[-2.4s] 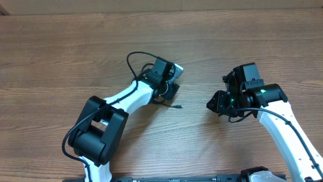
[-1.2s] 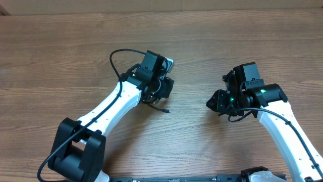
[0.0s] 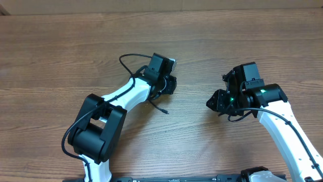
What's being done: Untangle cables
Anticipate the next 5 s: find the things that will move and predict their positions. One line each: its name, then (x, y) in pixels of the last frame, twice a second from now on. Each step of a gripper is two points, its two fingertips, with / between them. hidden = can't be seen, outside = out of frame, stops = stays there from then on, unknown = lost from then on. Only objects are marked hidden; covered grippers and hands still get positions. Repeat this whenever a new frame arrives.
short black cable: (159, 88) (162, 87) (164, 87) (170, 82) (176, 81) (179, 83) (184, 83) (187, 91) (189, 103) (191, 103) (192, 104)
thick coiled black cable: hidden hidden hidden (178, 78) (179, 82) (183, 88) (187, 93) (196, 101) (198, 107) stops
thin long black cable: (156, 96) (158, 95) (159, 95) (162, 91) (164, 82) (168, 75) (174, 70) (172, 75) (170, 99) stops
robot's left gripper: (171, 83)/(171, 83) (170, 79)/(181, 82) (170, 80)/(178, 83) (176, 85)/(176, 85) (173, 69)/(173, 69) (183, 70)/(183, 70) (190, 58)/(190, 58) (152, 46)/(152, 46) (118, 47)/(119, 47) (141, 69)/(152, 72) (164, 82)/(175, 88)
robot's right gripper: (210, 105)/(218, 107) (210, 105)/(218, 107) (210, 105)/(218, 107) (210, 105)/(217, 107) (204, 93)/(214, 95) (190, 89)/(197, 90) (186, 102)/(191, 102) (211, 108)/(211, 108) (213, 107)/(213, 107) (211, 108)/(216, 109) (218, 103)/(227, 106)

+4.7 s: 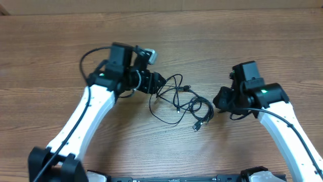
short black cable: (192, 104) (192, 104) (191, 104) (177, 48) (184, 56) (189, 63) (189, 64) (189, 65) (182, 66) (186, 78) (185, 91)
thick coiled black cable: (200, 109) (200, 109) (199, 108) (177, 56) (183, 70) (188, 81) (192, 80) (195, 79) (204, 86) (206, 91) (198, 90)
thin long black cable: (170, 99) (170, 100) (169, 100) (172, 43) (174, 54) (177, 64) (177, 68) (177, 72) (174, 74) (179, 85) (169, 95)
robot's left gripper: (152, 77)/(164, 81) (172, 89)/(183, 95) (176, 87)/(176, 87) (185, 48)/(185, 48) (192, 50)/(192, 50) (200, 51)/(200, 51) (201, 48)/(201, 48) (202, 45)/(203, 45) (151, 44)/(151, 44) (93, 36)/(93, 36) (94, 50)/(113, 46)
robot's right gripper: (217, 103)/(225, 105) (218, 103)/(227, 106) (218, 103)/(227, 106) (204, 90)/(214, 93) (197, 81)/(202, 82) (196, 80)/(203, 80) (191, 79)/(198, 79) (192, 74)/(194, 74) (208, 95)/(208, 95) (215, 97)/(215, 97) (201, 96)/(201, 96)

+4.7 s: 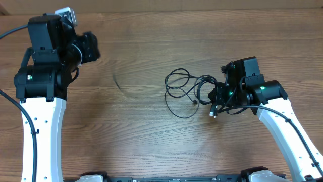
short black cable: (194, 88) (179, 93) stops
thick coiled black cable: (204, 91) (193, 90) stops
thin long black cable: (182, 94) (160, 96) (160, 96) (161, 99) (162, 99) (162, 100) (162, 102) (162, 104) (161, 105) (160, 105) (158, 105)
robot's left gripper: (78, 44)/(96, 39) (123, 52)/(138, 52) (179, 75)/(187, 80) (184, 87)/(186, 89) (166, 84)/(173, 87) (160, 82)/(172, 89) (168, 95)/(179, 106) (177, 101)/(177, 102) (134, 69)/(134, 69) (66, 47)/(77, 45) (95, 52)/(112, 49)
robot's right gripper: (212, 97)/(212, 97) (198, 95)/(198, 95) stops

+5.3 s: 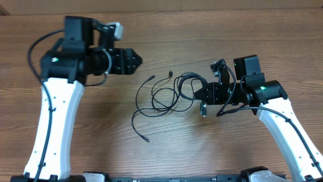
short black cable: (179, 95) (179, 94) (179, 94) (178, 93) (171, 92) (171, 94) (174, 96) (175, 95) (174, 92) (174, 85) (166, 80)
thick coiled black cable: (192, 89) (192, 89) (193, 89) (190, 88) (178, 87) (177, 90) (182, 94) (183, 94) (183, 92) (184, 91) (180, 89)
thin long black cable: (157, 105) (157, 105) (157, 105) (156, 105) (150, 105) (149, 106) (151, 106) (153, 105) (155, 103) (165, 102) (169, 100)
robot's left gripper: (123, 60)/(139, 59) (163, 77)/(179, 80) (179, 83)/(184, 84) (185, 80)/(185, 80) (169, 80)/(169, 80) (170, 84)/(171, 84) (178, 88)/(178, 88) (180, 77)/(181, 77) (179, 70)/(179, 70) (161, 67)/(161, 67) (150, 62)/(150, 62)
robot's right gripper: (198, 95)/(198, 95) (198, 95)/(198, 95) (198, 95)/(198, 95) (197, 97)/(200, 98) (202, 93)/(206, 93) (191, 95)/(197, 93) (192, 94)/(193, 93) (194, 97)/(194, 97) (196, 100)/(196, 100) (200, 105)/(200, 105) (212, 104)/(212, 104)

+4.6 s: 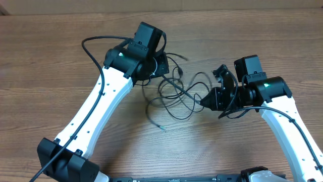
short black cable: (174, 83) (162, 79) (151, 74) (123, 73) (71, 79) (85, 80) (101, 76) (106, 75) stops
thick coiled black cable: (184, 91) (178, 88) (173, 84) (157, 85) (126, 91) (120, 94) stops
thin long black cable: (169, 101) (169, 100) (168, 98) (162, 97) (146, 96) (142, 96) stops
robot's left gripper: (159, 67)/(159, 67) (141, 57)/(141, 57) (93, 48)/(93, 48) (69, 58)/(69, 58) outside (38, 56)/(38, 56) (89, 62)/(89, 62) (76, 62)/(78, 61) (80, 81)/(92, 76) (89, 84)/(101, 78) (91, 85)/(102, 79)
robot's right gripper: (206, 105)/(206, 105) (211, 104)/(217, 105) (208, 102)/(222, 104) stops

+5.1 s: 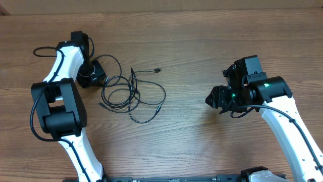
short black cable: (107, 74) (108, 74) (108, 74) (103, 52) (99, 34) (64, 22) (41, 67) (30, 80) (32, 79) (38, 80) (44, 88)
thick coiled black cable: (120, 94) (119, 94) (119, 94) (115, 92) (112, 89) stops
thin long black cable: (142, 96) (142, 96) (142, 96) (139, 94) (135, 88) stops
robot's left gripper: (91, 86)/(102, 79) (92, 88)/(103, 82) (98, 84)/(98, 84) (96, 48)/(96, 48) (77, 4)/(77, 4) outside outside outside outside (27, 69)/(27, 69) (33, 80)/(33, 80)

